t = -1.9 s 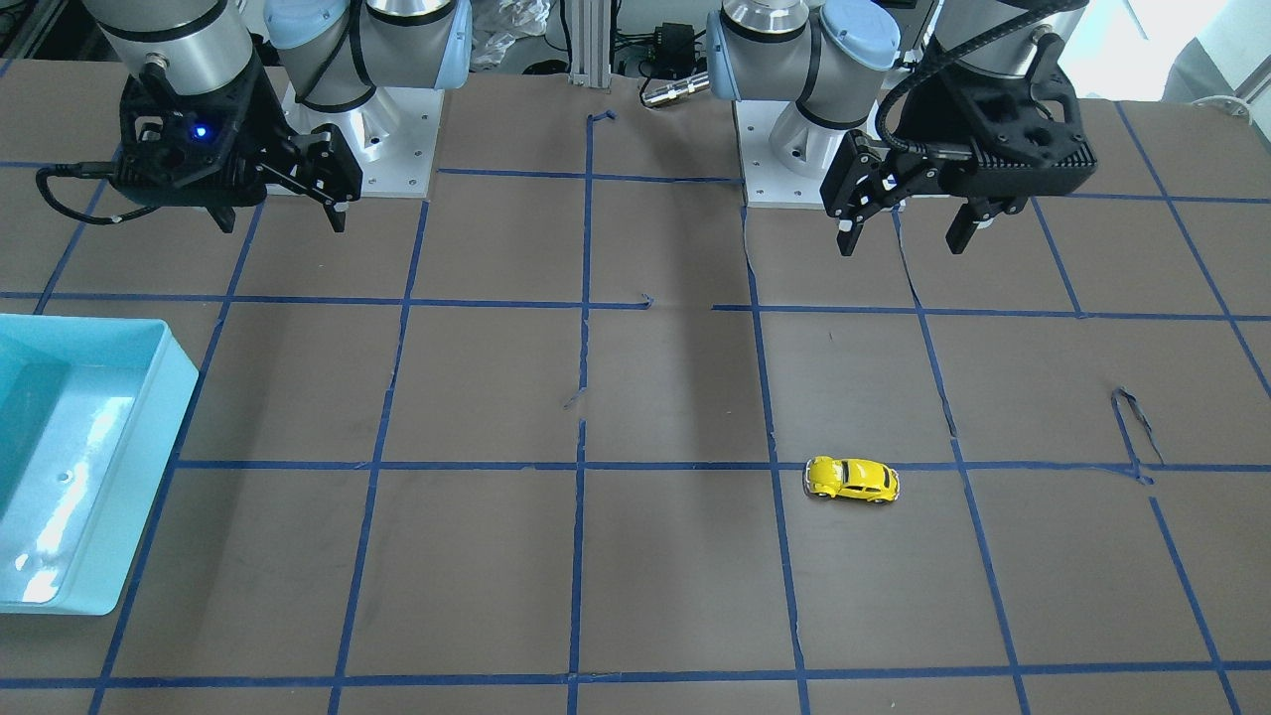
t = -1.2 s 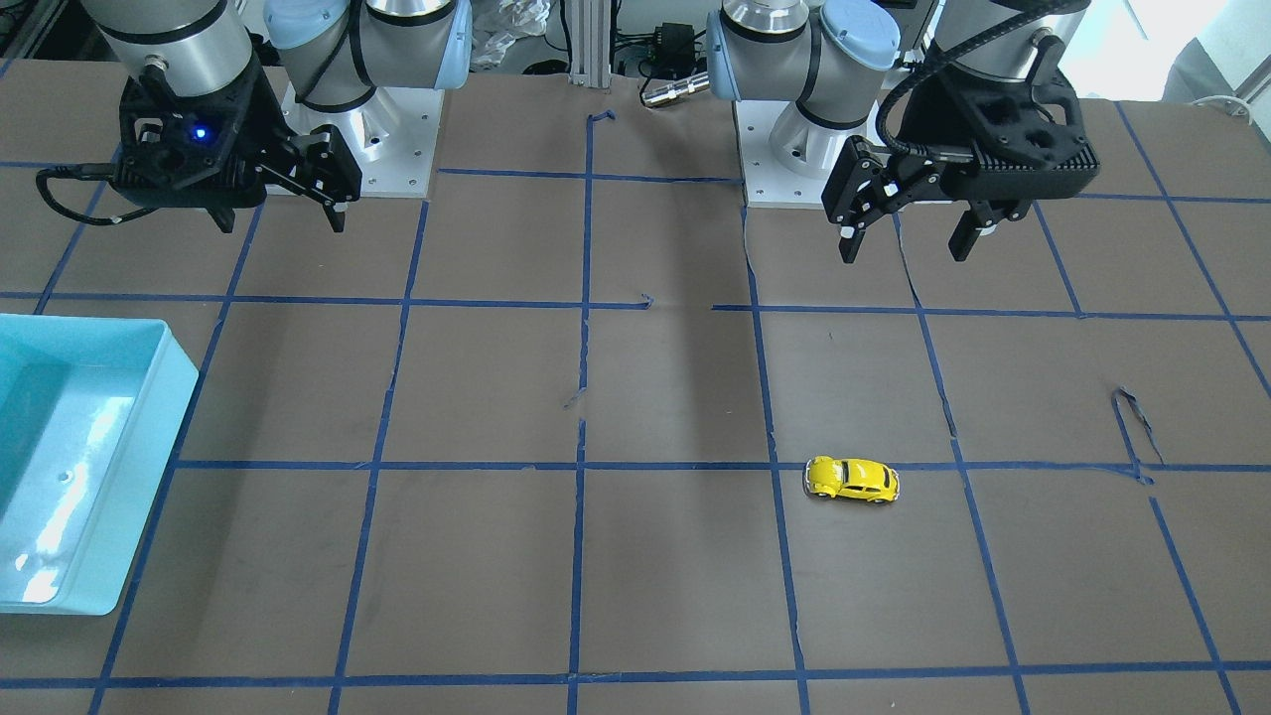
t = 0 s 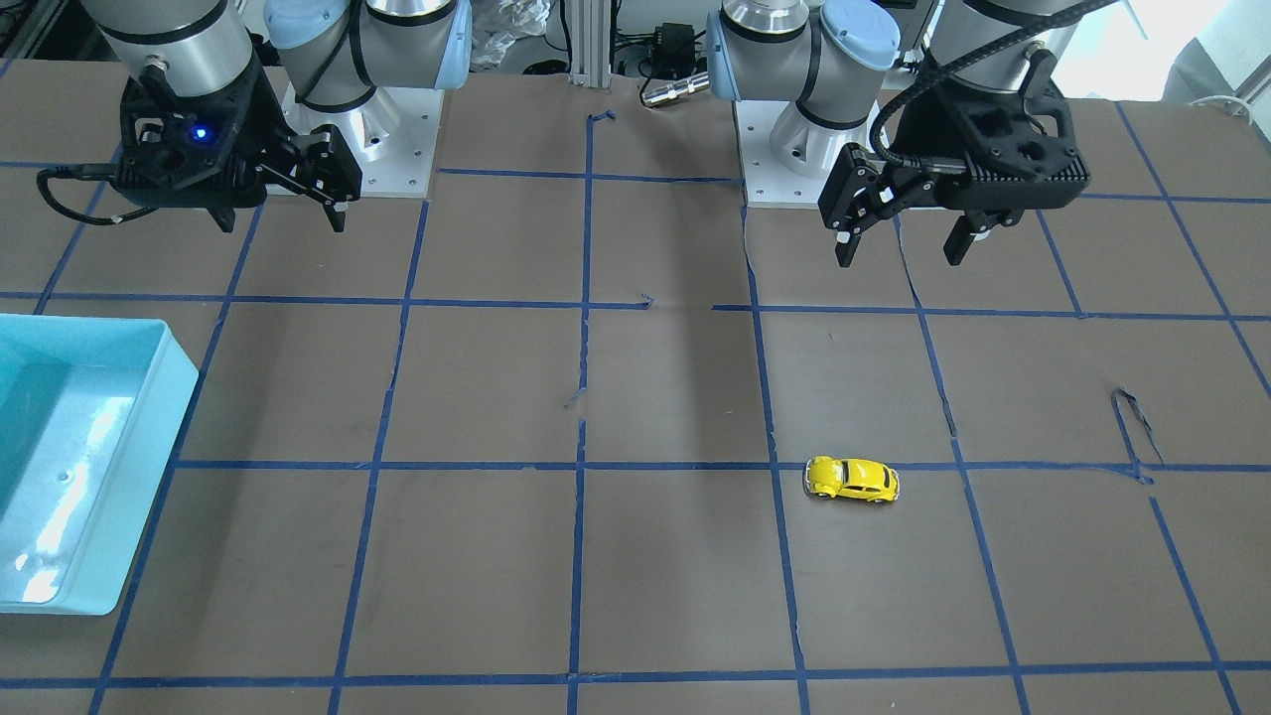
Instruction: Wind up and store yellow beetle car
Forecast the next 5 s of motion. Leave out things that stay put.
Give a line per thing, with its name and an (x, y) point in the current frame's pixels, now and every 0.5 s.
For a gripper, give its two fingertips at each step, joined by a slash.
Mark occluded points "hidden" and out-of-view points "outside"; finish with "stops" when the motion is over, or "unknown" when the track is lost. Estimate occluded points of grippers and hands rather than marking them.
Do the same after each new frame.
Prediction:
robot's left gripper: (944, 259)/(845, 261) (939, 263)/(841, 264) (942, 271)/(843, 267) (932, 324)/(844, 284) (905, 398)/(857, 330) (878, 452)/(863, 383) (873, 487)/(869, 420) (878, 502)/(870, 437) (869, 510)/(858, 447) (862, 503)/(856, 459) (860, 500)/(856, 468)

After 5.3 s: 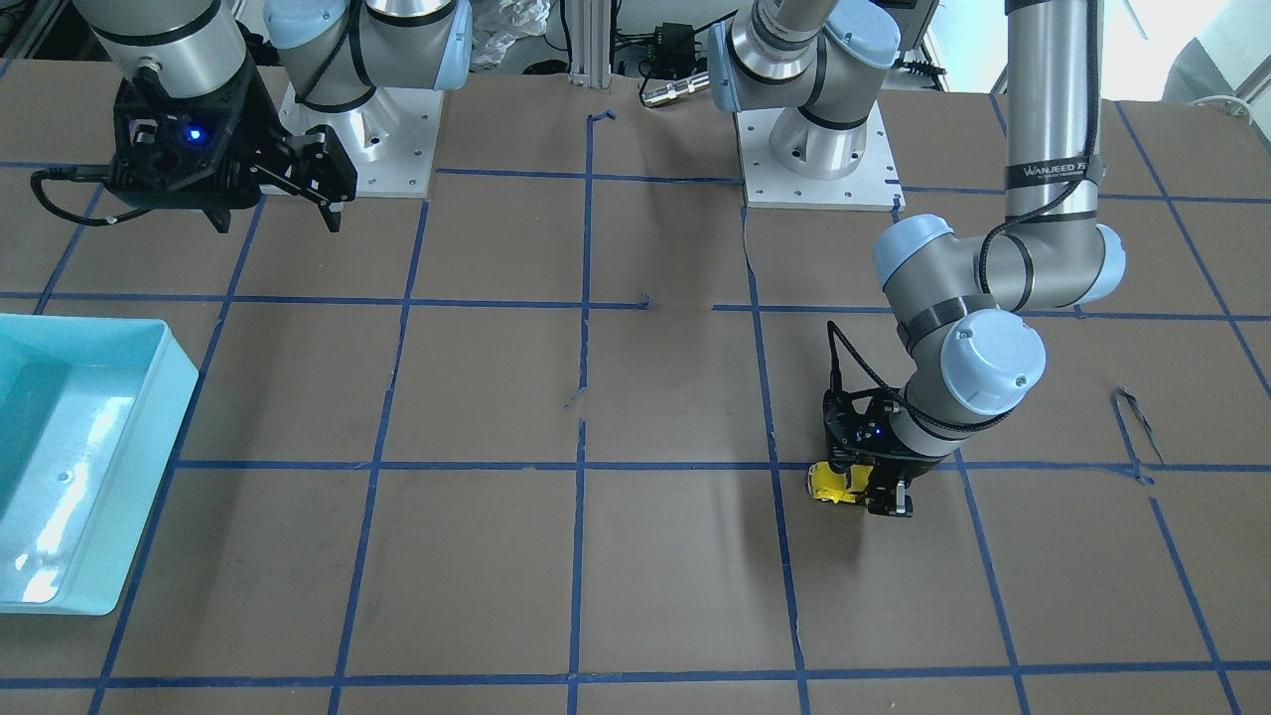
yellow toy beetle car: (854, 483) (886, 483) (916, 481) (946, 479) (880, 477) (809, 474) (702, 471) (448, 465) (306, 463) (222, 463) (222, 463)
robot's left gripper: (863, 500)/(859, 468) (896, 501)/(889, 469) (928, 498)/(920, 467) (956, 494)/(948, 463) (963, 494)/(954, 462) (975, 506)/(957, 449) (963, 513)/(940, 453) (914, 496)/(871, 431) (890, 438)/(805, 390) (928, 356)/(826, 333) (932, 273)/(832, 269)
robot's right gripper: (332, 223)/(231, 224) (332, 223)/(231, 224) (332, 222)/(231, 224) (333, 221)/(232, 223) (333, 221)/(232, 222) (333, 221)/(232, 223) (333, 221)/(233, 223) (333, 221)/(233, 222) (333, 222)/(232, 224) (304, 260)/(200, 277) (249, 329)/(162, 384)

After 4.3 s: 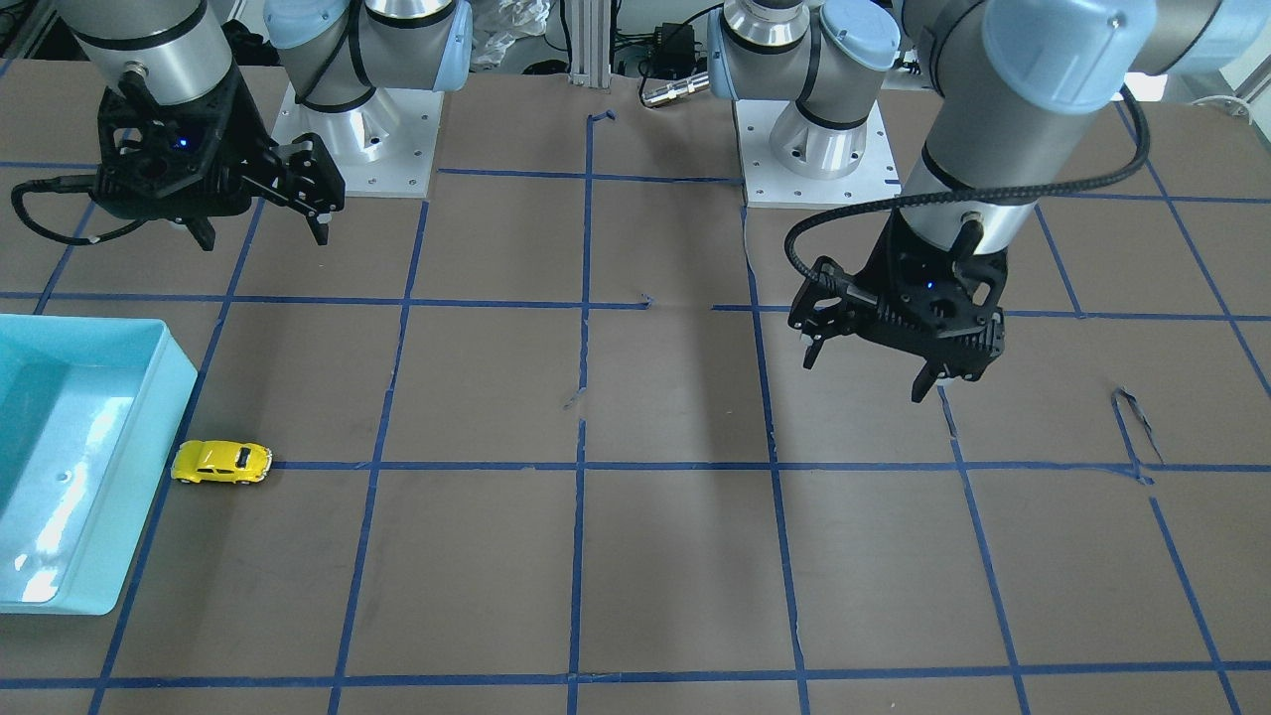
yellow toy beetle car: (222, 463) (222, 463) (222, 463) (222, 463) (222, 463) (223, 463) (236, 463) (243, 462) (181, 459) (84, 439) (25, 430)
robot's left gripper: (909, 395)/(811, 364) (935, 299)/(833, 287) (927, 258)/(830, 259) (939, 264)/(840, 263) stops
robot's right gripper: (321, 236)/(217, 242) (272, 296)/(175, 338) (222, 382)/(151, 450) (220, 435)/(181, 510) (242, 440)/(213, 512) (250, 423)/(224, 491) (249, 437)/(235, 474) (273, 444)/(259, 483) (205, 436)/(186, 482) (37, 399)/(12, 446) (45, 417)/(22, 457)

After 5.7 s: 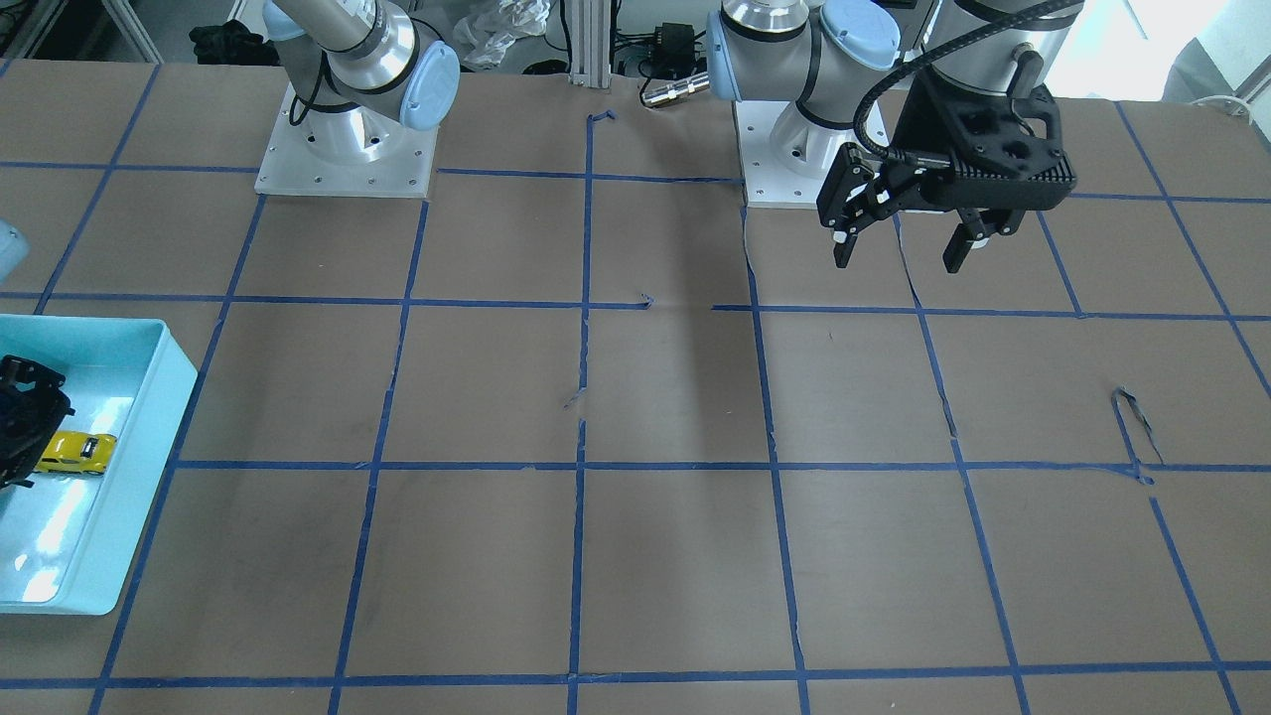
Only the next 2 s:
robot's right gripper: (66, 418)/(29, 480) (19, 361)/outside (81, 271)/outside (234, 266)/(133, 261) (327, 253)/(228, 242)

